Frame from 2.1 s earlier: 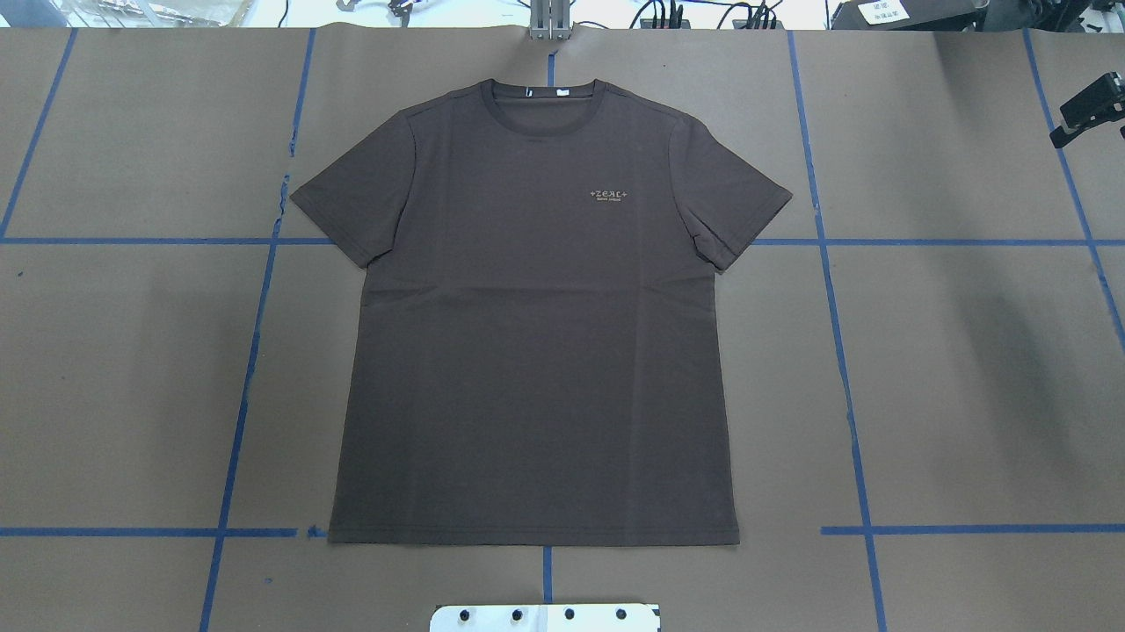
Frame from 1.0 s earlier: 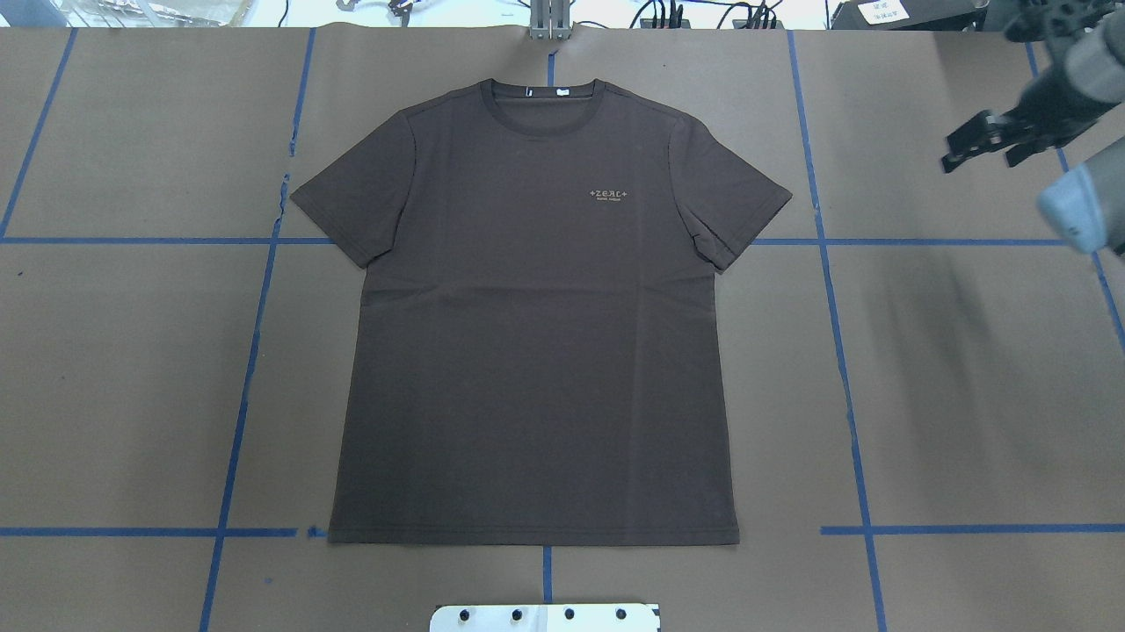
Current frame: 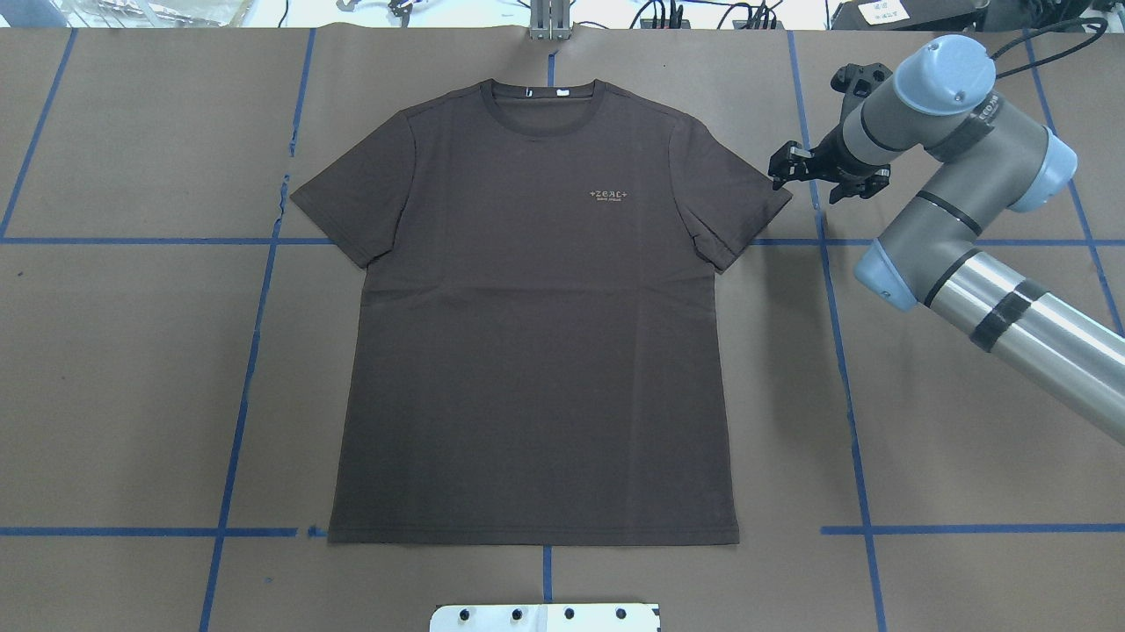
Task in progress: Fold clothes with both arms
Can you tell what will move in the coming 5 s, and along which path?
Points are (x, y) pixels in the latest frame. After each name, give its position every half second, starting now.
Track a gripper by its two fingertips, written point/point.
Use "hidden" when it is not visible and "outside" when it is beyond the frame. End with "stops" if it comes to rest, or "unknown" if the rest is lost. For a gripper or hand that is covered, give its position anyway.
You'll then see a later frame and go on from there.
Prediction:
robot's left gripper: outside outside outside outside outside outside outside (21, 165)/(74, 175) (195, 180)/(252, 173) (277, 193)/(330, 182) (285, 199)/(325, 192)
robot's right gripper: (777, 186)/(829, 198) (768, 182)/(815, 191) (772, 190)/(807, 197) (779, 196)/(793, 199) (763, 195)/(764, 195) (677, 170)/(678, 171) (598, 171)/(603, 173) (558, 145)/(609, 160) (665, 117)/(722, 141) (720, 122)/(775, 144) (718, 126)/(773, 148)

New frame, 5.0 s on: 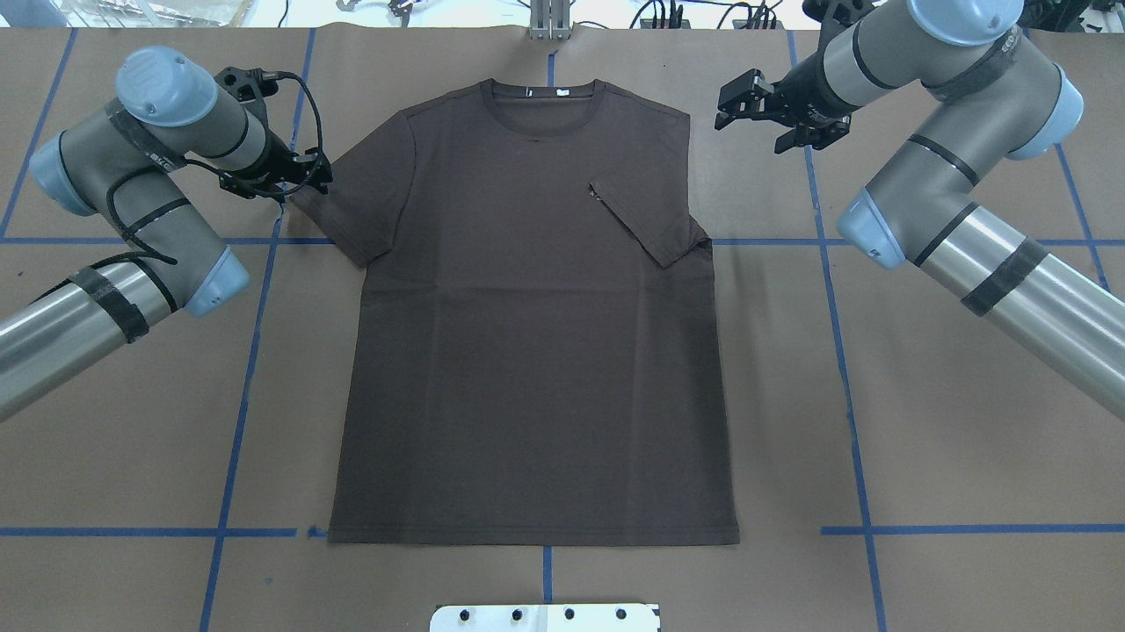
robot's left gripper: (285, 199)/(325, 191) (296, 198)/(320, 193) (332, 178)/(334, 178) (395, 159)/(396, 158) (445, 182)/(460, 177) (445, 234)/(492, 218) (431, 255)/(479, 236) (426, 259)/(474, 239) (425, 260)/(472, 240) (425, 261)/(472, 241) (416, 269)/(463, 249)
robot's right gripper: (719, 126)/(773, 147) (715, 128)/(770, 150) (718, 129)/(773, 151) (719, 128)/(774, 150) (709, 136)/(764, 160) (687, 270)/(740, 298) (685, 423)/(739, 456) (688, 506)/(741, 538) (703, 523)/(749, 552) (712, 528)/(740, 546) (725, 526)/(727, 527)

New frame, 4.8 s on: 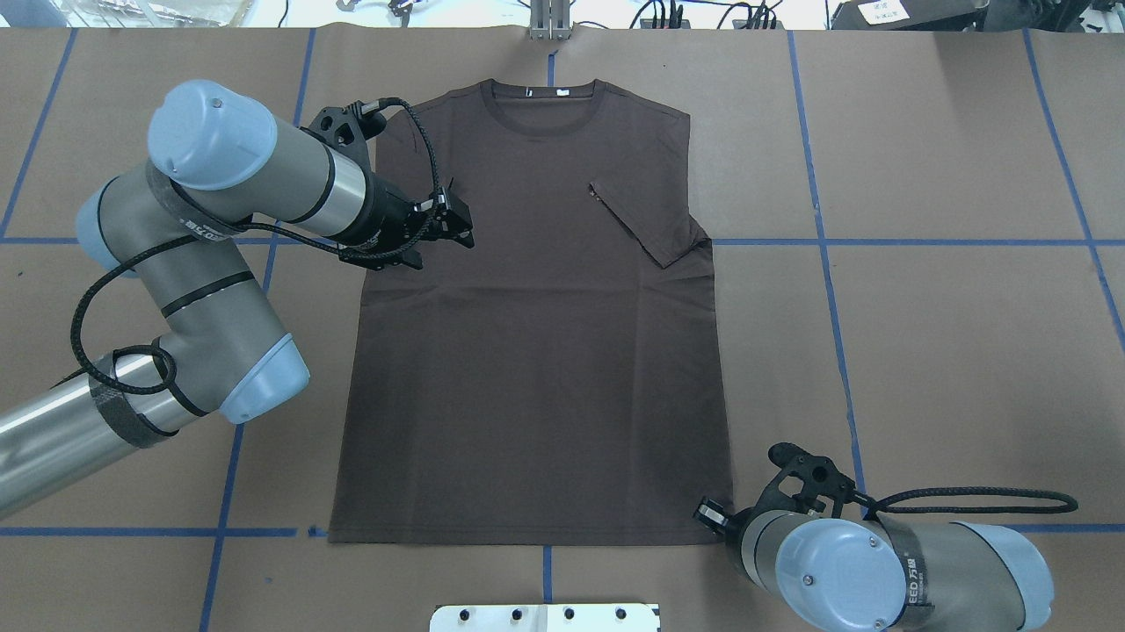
dark brown T-shirt: (536, 323) (536, 323) (536, 323) (536, 323) (536, 323) (536, 323) (538, 328) (548, 390) (545, 363) (539, 315) (532, 270)
robot's left gripper: (423, 261)/(470, 242) (387, 359)/(433, 338) (337, 480)/(382, 456) (326, 534)/(372, 508) (325, 553)/(369, 528) (338, 545)/(354, 535) (355, 546)/(356, 546) outside (368, 507)/(370, 507) (364, 310)/(366, 309) (353, 204)/(354, 203)
robot's right gripper: (727, 530)/(729, 531) (719, 520)/(720, 521) (717, 516)/(719, 517) (718, 514)/(719, 515) (719, 514)/(721, 514) (719, 513)/(720, 514) (724, 516)/(726, 517) (788, 572)/(790, 573) (769, 429)/(771, 430) (717, 272)/(719, 273) (683, 183)/(684, 183)

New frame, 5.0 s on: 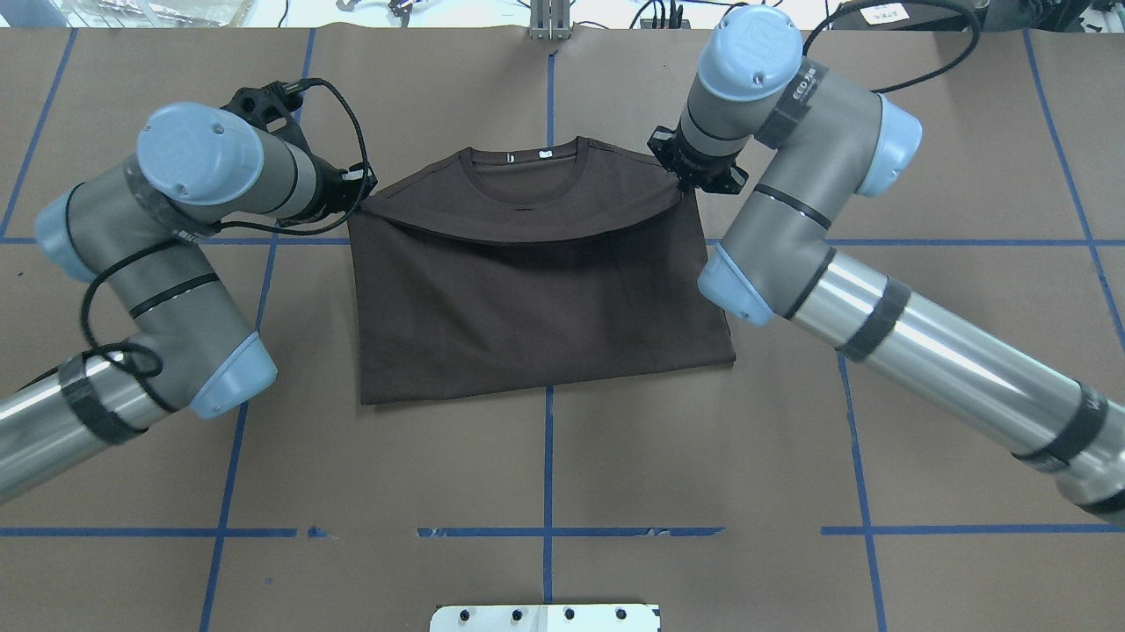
robot's left gripper: (354, 207)/(355, 206) (339, 188)/(354, 182) (345, 177)/(385, 159) (349, 183)/(391, 163) (337, 198)/(379, 179) (340, 199)/(382, 181) (339, 197)/(381, 178) (339, 196)/(381, 176) (327, 200)/(370, 180) stops
robot's right gripper: (684, 186)/(686, 187) (665, 152)/(675, 157) (658, 167)/(701, 193) (667, 257)/(719, 295) (673, 284)/(726, 322) (689, 307)/(742, 343) (693, 322)/(740, 354) (707, 336)/(728, 350) (710, 341)/(710, 341) (718, 341)/(718, 341) (702, 325)/(721, 341)

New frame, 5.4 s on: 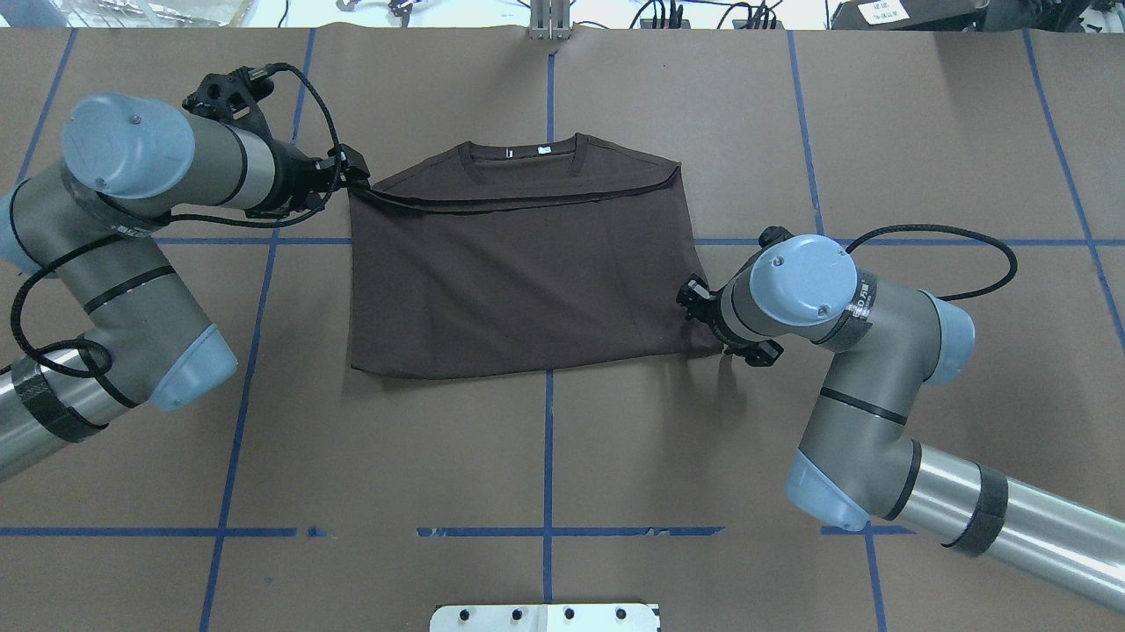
dark brown T-shirt: (527, 262) (527, 262) (532, 268) (603, 361) (654, 455) (654, 455) (654, 455) (654, 455) (614, 415) (566, 367) (528, 302)
robot's left gripper: (324, 202)/(366, 183) (323, 202)/(365, 182) (324, 200)/(366, 180) (332, 206)/(374, 186) (382, 290)/(425, 268) (423, 442)/(466, 417) (418, 463)/(457, 441) (433, 445)/(442, 439) (439, 415)/(441, 414) (407, 242)/(408, 241) (436, 116)/(437, 115)
robot's right gripper: (692, 316)/(729, 348) (708, 330)/(717, 337) (712, 330)/(715, 332) (770, 502)/(773, 504) outside (751, 551)/(830, 595) (749, 516)/(825, 561) (746, 513)/(822, 559) (737, 510)/(813, 556) (713, 451)/(783, 495) (648, 352)/(708, 395)

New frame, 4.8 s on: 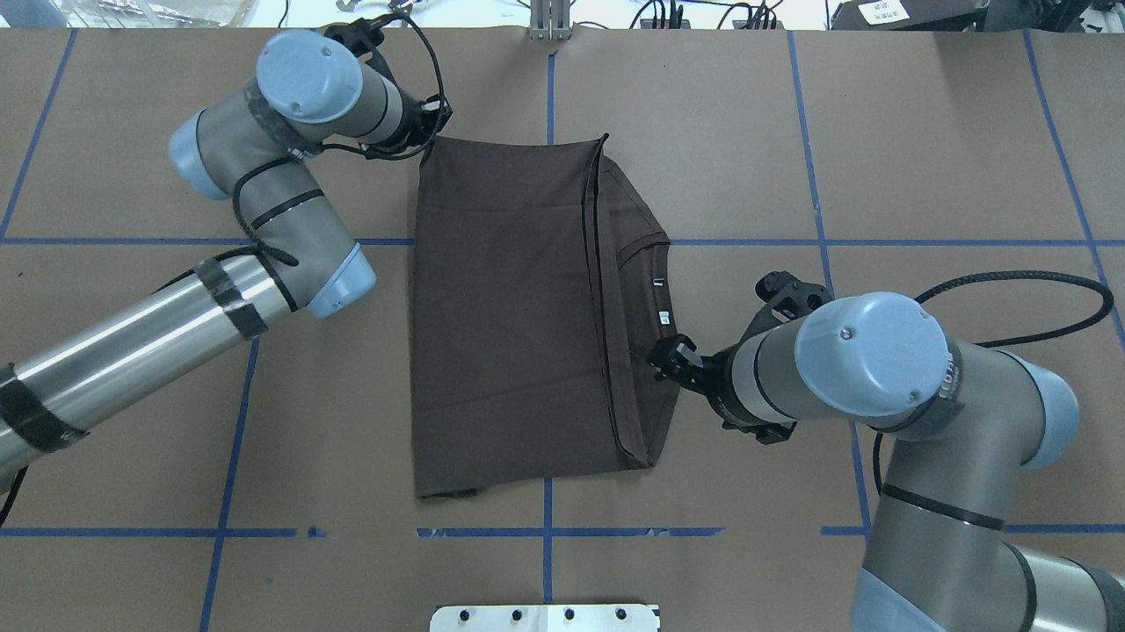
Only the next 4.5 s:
dark brown T-shirt: (534, 312) (519, 288) stops
robot's left gripper: (428, 141)/(429, 141) (456, 99)/(471, 90) (421, 129)/(458, 106) (412, 132)/(449, 109) (412, 131)/(448, 108) (413, 129)/(449, 107) (400, 114)/(436, 91) (389, 114)/(424, 91) stops
robot's right gripper: (663, 376)/(725, 419) (615, 337)/(674, 375) (586, 383)/(651, 397) (585, 420)/(651, 420) (627, 421)/(694, 416) (675, 427)/(743, 419) (623, 418)/(689, 440) (611, 406)/(654, 437) (603, 400)/(641, 431) (611, 410)/(630, 426)

